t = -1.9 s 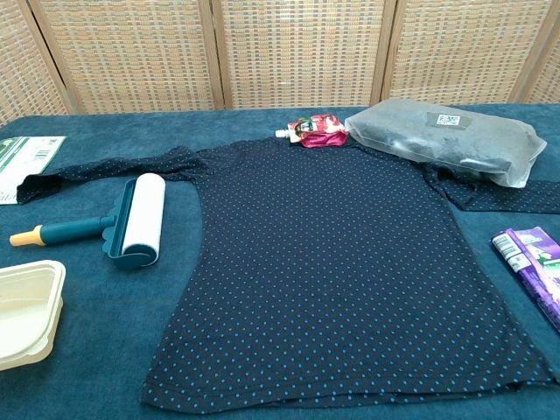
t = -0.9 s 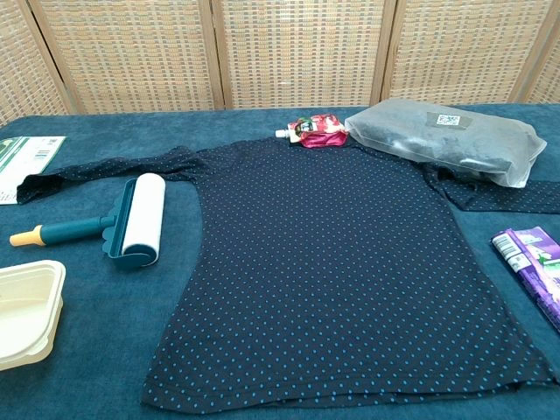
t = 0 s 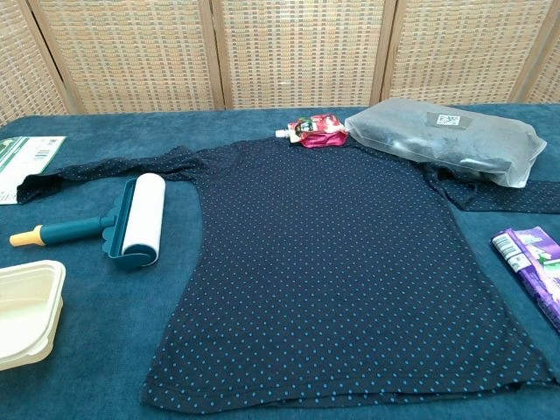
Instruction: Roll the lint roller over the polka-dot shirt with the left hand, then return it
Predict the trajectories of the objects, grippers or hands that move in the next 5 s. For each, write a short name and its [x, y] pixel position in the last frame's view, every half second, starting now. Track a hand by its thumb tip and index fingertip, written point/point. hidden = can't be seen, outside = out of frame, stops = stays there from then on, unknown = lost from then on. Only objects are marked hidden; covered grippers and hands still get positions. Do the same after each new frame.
teal lint roller: [112, 224] [112, 224] [112, 224] [112, 224] [112, 224] [112, 224] [113, 219] [124, 186] [164, 177] [202, 188] [242, 198]
left robot hand: outside [0, 168]/[6, 130] [28, 203]/[39, 171] [51, 222]/[56, 193] [68, 226]/[73, 210] [64, 242]/[75, 219] [71, 241]/[76, 216] [82, 202]/[87, 177] [122, 187]/[127, 165] [160, 195]/[166, 174] [201, 204]/[207, 183]

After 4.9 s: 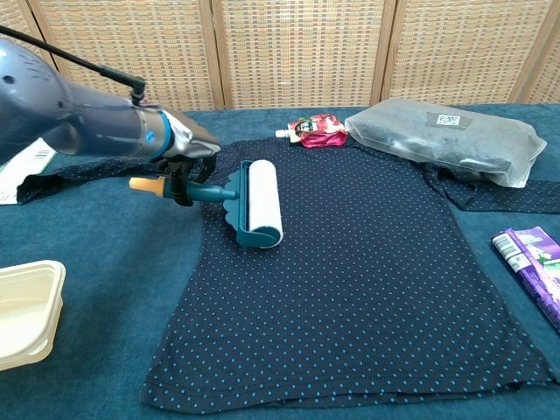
teal lint roller: [232, 198] [280, 199] [291, 209] [212, 207] [196, 209] [254, 209] [306, 208] [229, 203] [183, 176] [139, 200] [123, 210]
left robot hand: [192, 204]/[198, 183] [240, 207]/[246, 185] [246, 220]/[253, 198] [171, 208]/[178, 186] [154, 215]/[163, 193] [210, 219]/[218, 197] [261, 220]/[267, 198] [188, 210]/[195, 188] [140, 184]/[145, 163] [93, 203]/[127, 155] [80, 197]/[118, 119]

